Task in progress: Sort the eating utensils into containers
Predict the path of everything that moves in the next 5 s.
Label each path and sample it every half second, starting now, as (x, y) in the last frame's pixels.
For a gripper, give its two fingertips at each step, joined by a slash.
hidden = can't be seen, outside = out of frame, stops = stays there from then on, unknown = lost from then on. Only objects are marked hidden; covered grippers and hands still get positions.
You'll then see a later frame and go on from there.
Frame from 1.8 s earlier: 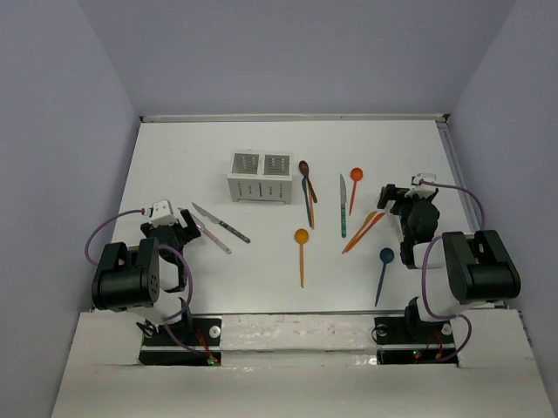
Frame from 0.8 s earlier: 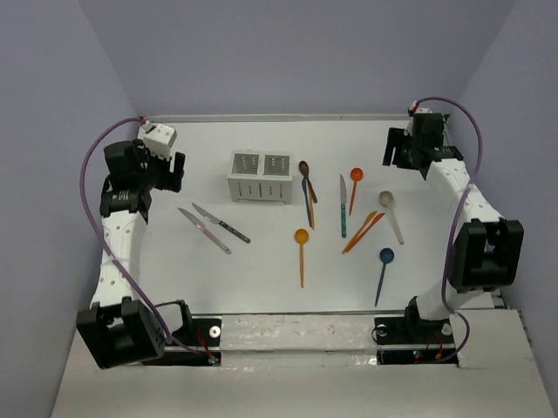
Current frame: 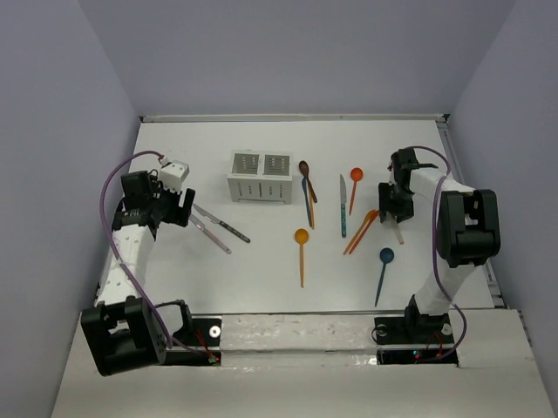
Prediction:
beige spoon: (391, 216) (391, 215) (349, 129) (276, 132) (273, 152) (269, 157) stops
red-orange spoon: (354, 189) (354, 189) (354, 189) (354, 189) (354, 189) (354, 189) (354, 189) (354, 189) (351, 176) (317, 117) (280, 128)
left gripper: (157, 183)/(191, 190) (157, 185)/(191, 192) (153, 182)/(189, 187) (146, 185)/(189, 192) (144, 184)/(188, 190) (144, 184)/(188, 190) (143, 185)/(188, 191) stops
right gripper: (383, 220)/(400, 221) (388, 219)/(393, 219) (344, 140)/(350, 140) (273, 139)/(279, 139) (270, 155)/(277, 154) (298, 135)/(312, 137) (326, 161)/(341, 163) (349, 189)/(360, 191) (349, 178)/(354, 178) (315, 123)/(321, 123) (279, 136)/(285, 135)

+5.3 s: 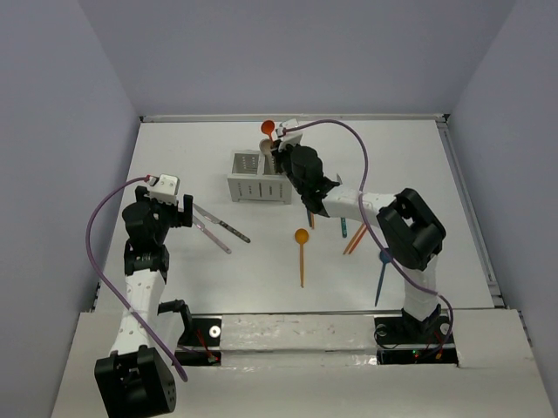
red-orange spoon: (271, 142) (277, 159) stops
teal-handled steel knife: (342, 206) (342, 206) (342, 206) (342, 206) (341, 205) (340, 180) (286, 153) (231, 145) (233, 159) hidden (237, 153)
left gripper: (140, 188)/(188, 195) (140, 188)/(188, 195) (140, 188)/(189, 195) (140, 190)/(189, 197) (140, 189)/(189, 196) (140, 189)/(189, 196) (139, 189)/(188, 196) (139, 190)/(187, 196) (137, 190)/(186, 195) (128, 193)/(178, 193) (114, 200)/(167, 192)
right gripper: (271, 151)/(277, 149) (297, 166)/(311, 166) (358, 193)/(372, 197) (343, 211)/(357, 211) (336, 215)/(349, 213) (338, 175)/(343, 175) (285, 155)/(290, 154) (234, 157)/(240, 154) (231, 163)/(243, 163) (214, 179)/(229, 188) (209, 212)/(227, 229)

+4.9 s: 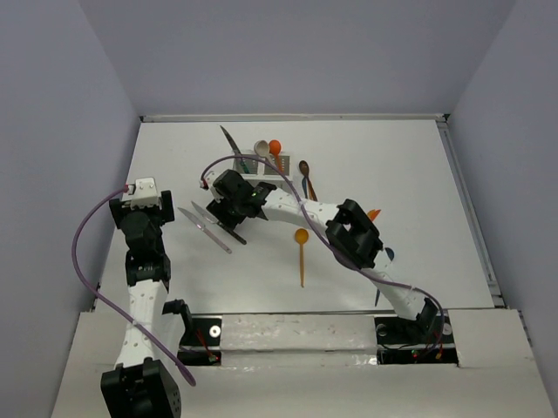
dark-handled steel knife: (219, 223) (216, 226) (213, 228) (209, 233) (209, 233) (209, 233) (210, 233) (212, 232) (222, 235) (248, 245) (249, 246)
pink-handled steel knife: (205, 231) (205, 231) (204, 231) (202, 232) (201, 232) (201, 232) (201, 232) (201, 232) (197, 242) stops
right gripper: (209, 211)/(228, 228) (207, 216)/(225, 231) (203, 218)/(222, 235) (197, 225)/(219, 242) (192, 226)/(215, 243) (189, 223)/(213, 241) (187, 225)/(212, 242) (188, 226)/(214, 242) (212, 232)/(227, 242) (243, 242)/(249, 251) (247, 242)/(250, 249)

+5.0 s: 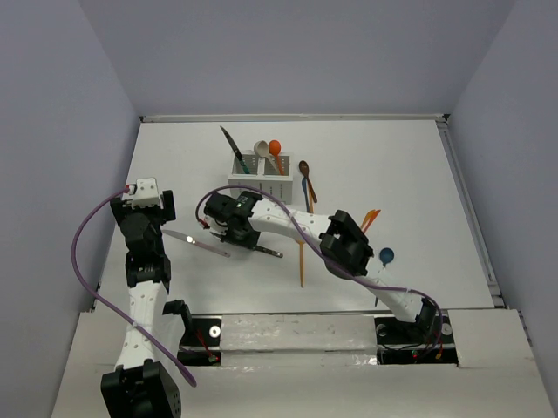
dark-handled steel knife: (249, 246) (237, 228) (234, 187) (243, 125) (236, 131) (235, 149) stops
pink-handled steel knife: (196, 243) (196, 243) (196, 243) (196, 243) (196, 243) (196, 243) (196, 243) (196, 243) (195, 243) (193, 234) (197, 184)
left gripper: (114, 199)/(167, 191) (114, 199)/(167, 191) (115, 199)/(167, 191) (116, 199)/(168, 191) (121, 198)/(172, 192) (125, 196)/(175, 193) (100, 197)/(152, 189) (88, 203)/(140, 191) (87, 204)/(139, 192) (85, 199)/(137, 188) (81, 178)/(131, 169)
right gripper: (247, 242)/(250, 249) (241, 228)/(244, 236) (238, 192)/(242, 199) (245, 139)/(250, 139) (239, 144)/(244, 142) (233, 154)/(246, 154) (194, 196)/(215, 215) (185, 229)/(210, 248) (184, 241)/(206, 255) (199, 234)/(205, 243) (202, 187)/(208, 195)

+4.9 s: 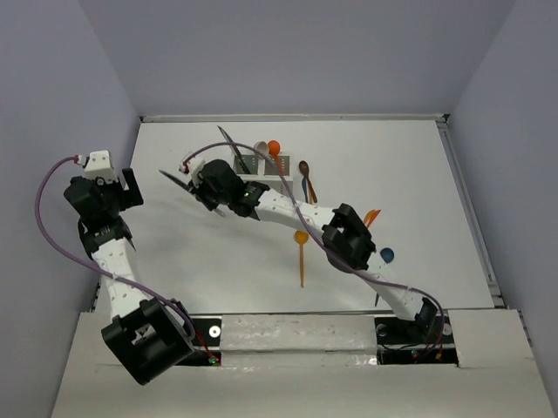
pink-handled steel knife: (193, 192) (215, 148) (228, 126) (231, 140) (240, 149) (243, 150) stops
left gripper: (76, 179)/(127, 169) (101, 173)/(149, 168) (120, 169)/(164, 169) (127, 170)/(169, 171) (129, 169)/(172, 172) (136, 168)/(178, 172) (142, 171)/(183, 175) (144, 173)/(187, 178) stops
right gripper: (198, 193)/(203, 203) (221, 159)/(226, 161) (235, 144)/(240, 141) (238, 158)/(244, 156) (248, 162)/(261, 161) (274, 155)/(290, 154) (329, 173)/(343, 175) (332, 181)/(346, 180) (318, 184)/(332, 181) (305, 181)/(317, 180) (307, 182)/(312, 180)

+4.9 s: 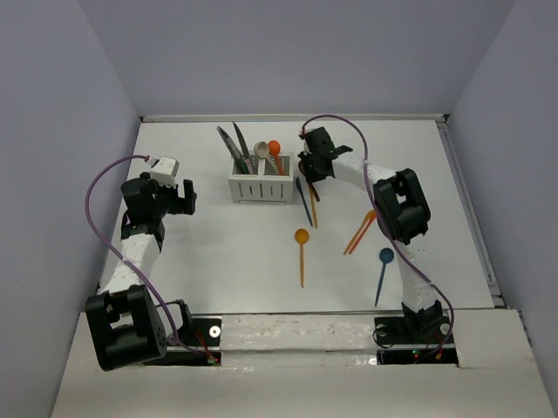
brown wooden spoon: (309, 179) (310, 178) (317, 159) (291, 152) (272, 154) (276, 163) stops
yellow-orange plastic knife: (313, 204) (314, 204) (316, 206) (317, 206) (317, 206) (317, 206) (317, 206) (317, 206) (318, 207) (325, 209) (339, 185)
left gripper: (146, 173)/(188, 180) (144, 173)/(187, 179) (144, 174)/(187, 181) (144, 176)/(187, 183) (149, 183)/(191, 191) (154, 188)/(196, 198) stops
right gripper: (307, 182)/(312, 180) (308, 181)/(313, 179) (315, 162)/(321, 161) (291, 157)/(297, 155) (273, 164)/(280, 161) (280, 168)/(293, 165) (306, 165)/(320, 168) (314, 199)/(327, 199) (314, 205)/(325, 204) (322, 207)/(329, 206) (336, 181)/(341, 180)

